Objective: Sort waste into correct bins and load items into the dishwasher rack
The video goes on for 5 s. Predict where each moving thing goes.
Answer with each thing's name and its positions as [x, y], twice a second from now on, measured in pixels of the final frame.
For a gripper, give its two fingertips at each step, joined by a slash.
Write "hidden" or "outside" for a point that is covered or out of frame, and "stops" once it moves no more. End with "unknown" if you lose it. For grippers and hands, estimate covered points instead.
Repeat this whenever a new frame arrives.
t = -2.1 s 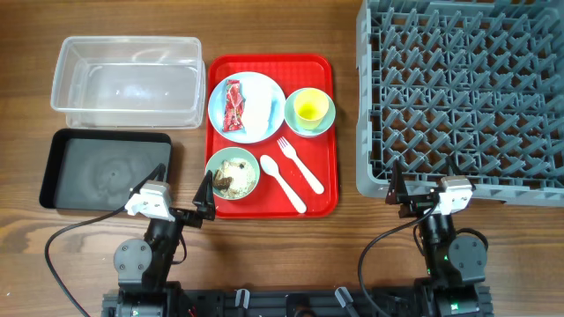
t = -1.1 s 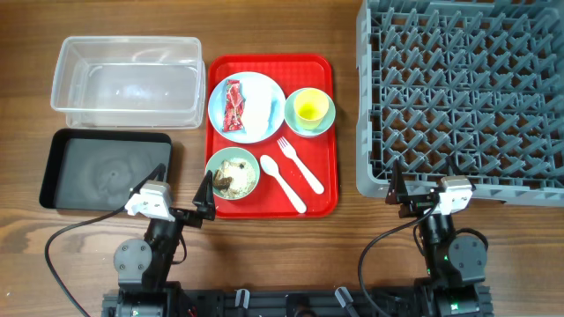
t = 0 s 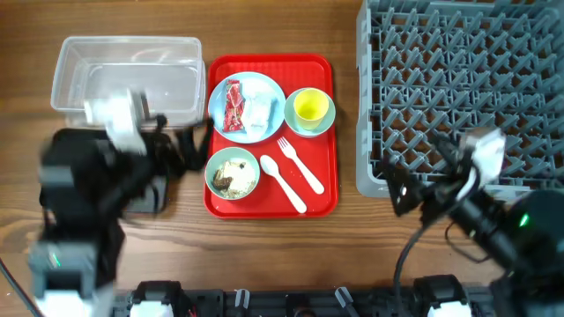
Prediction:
yellow cup: [311, 108] [311, 108] [311, 108] [311, 108] [311, 108] [311, 104] [313, 90] [322, 94] [335, 108] [335, 113] [348, 121]
robot's left gripper: [167, 115]/[212, 118] [202, 86]/[242, 78] [291, 105]/[321, 111] [288, 107]/[299, 107] [289, 111]/[301, 111] [302, 109]/[302, 109] [288, 90]/[288, 90] [301, 94]/[301, 94] [319, 108]/[319, 108] stops
robot's right gripper: [382, 158]/[429, 133] [369, 142]/[411, 128] [362, 133]/[397, 135] [360, 143]/[394, 146] [360, 142]/[393, 146] [360, 139]/[393, 143] [360, 138]/[393, 142] [357, 141]/[388, 138] [347, 148]/[373, 121] [344, 137]/[357, 113] [352, 136]/[365, 120]

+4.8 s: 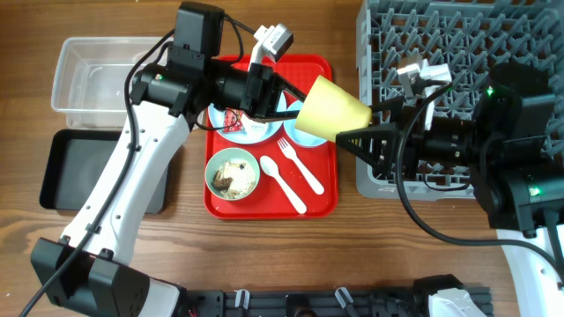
yellow cup: [334, 111] [369, 135] [405, 159] [401, 164] [394, 166] stops
robot's left gripper: [318, 110]/[318, 110] [307, 104]/[315, 97] [293, 105]/[307, 97] [284, 104]/[303, 97] [288, 113]/[313, 108] [287, 120]/[313, 116] [235, 128]/[268, 126] [240, 128]/[271, 129] [264, 118]/[289, 120] [245, 108]/[272, 108] [265, 117]/[265, 117]
robot's right gripper: [338, 137]/[347, 118] [399, 159]/[423, 159] [410, 167]/[436, 179] [391, 153]/[431, 171] [397, 132]/[437, 151] [375, 114]/[409, 122] [376, 133]/[409, 113] [384, 173]/[423, 157] [386, 172]/[426, 158] [385, 174]/[425, 160] [385, 176]/[424, 163]

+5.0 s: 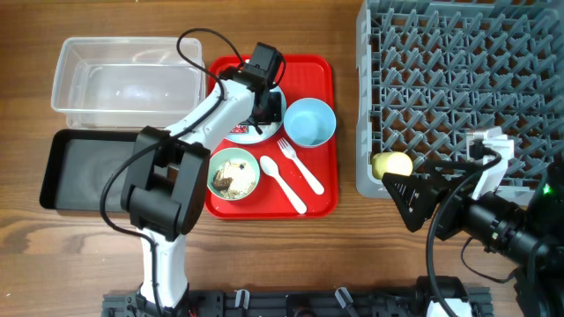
white napkin: [257, 109] [196, 51] [161, 82] stops
red wrapper: [234, 107] [234, 107] [235, 108] [236, 109] [232, 112] [169, 95] [140, 92] [120, 92] [110, 92] stops
green bowl: [233, 173] [233, 173] [233, 173] [233, 173] [233, 173] [233, 173] [233, 173] [233, 173] [230, 181] [192, 169] [154, 157]
rice and food scraps: [234, 178] [234, 178] [234, 178] [234, 178] [234, 178] [234, 178] [234, 178] [234, 178] [232, 187] [190, 174] [148, 161]
robot's left gripper: [265, 117]/[265, 117] [188, 54]/[188, 54] [171, 76]/[200, 67] [231, 111]/[255, 111] [242, 117]/[242, 117] [164, 62]/[178, 58] [204, 105]/[226, 102] [253, 167]/[266, 166] [256, 179]/[256, 179] [235, 152]/[235, 152] [163, 139]/[163, 139]
robot's right gripper: [385, 176]/[424, 163] [385, 176]/[424, 163] [385, 177]/[424, 164] [385, 180]/[424, 168] [386, 178]/[426, 167] [386, 178]/[426, 167] [394, 171]/[437, 167] [398, 168]/[442, 167] stops

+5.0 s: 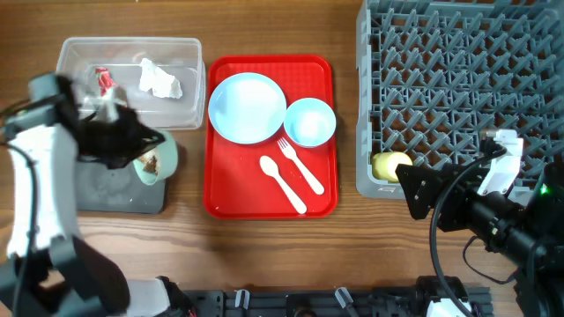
green bowl: [154, 157] [136, 150] [135, 139] [153, 148] [172, 157] [199, 163] [238, 164] stops
rice and food scraps: [148, 161] [129, 170] [125, 177] stops
robot's left gripper: [163, 139]/[163, 139] [127, 135]/[127, 135] [124, 127]/[124, 127] [117, 122]/[117, 122] [153, 134]/[153, 134] [231, 149]/[231, 149] [247, 161]/[259, 160] [230, 139]/[278, 134] [189, 136]/[245, 139] [135, 119]/[191, 117] [141, 153]/[192, 157]
robot's right gripper: [399, 168]/[442, 167] [399, 168]/[442, 167] [399, 168]/[442, 169] [399, 168]/[442, 169] [399, 168]/[442, 169] [399, 168]/[442, 169] [399, 169]/[442, 170] [404, 160]/[437, 178] [428, 141]/[417, 194] [438, 141]/[407, 196] [439, 141]/[405, 195]

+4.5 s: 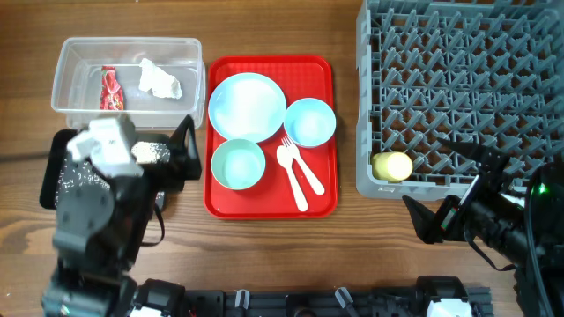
robot's left gripper: [135, 119]/[191, 117] [141, 153]/[192, 157] [150, 160]/[197, 164] [157, 167]/[202, 169] stops

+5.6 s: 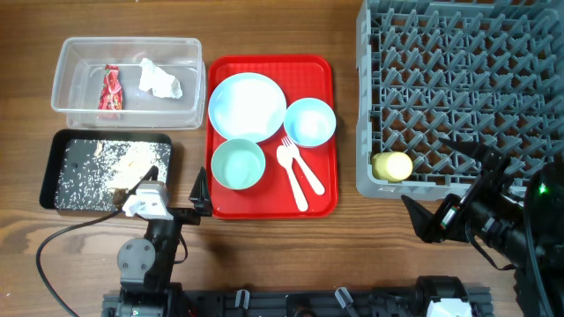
robot's right gripper: [439, 141]/[405, 195] [439, 141]/[405, 195] [439, 141]/[405, 195] [439, 141]/[405, 195] [439, 141]/[405, 195] [439, 141]/[405, 195] [439, 141]/[405, 195] [439, 141]/[405, 195] [442, 134]/[406, 188] [442, 134]/[406, 188] [447, 51]/[435, 85]

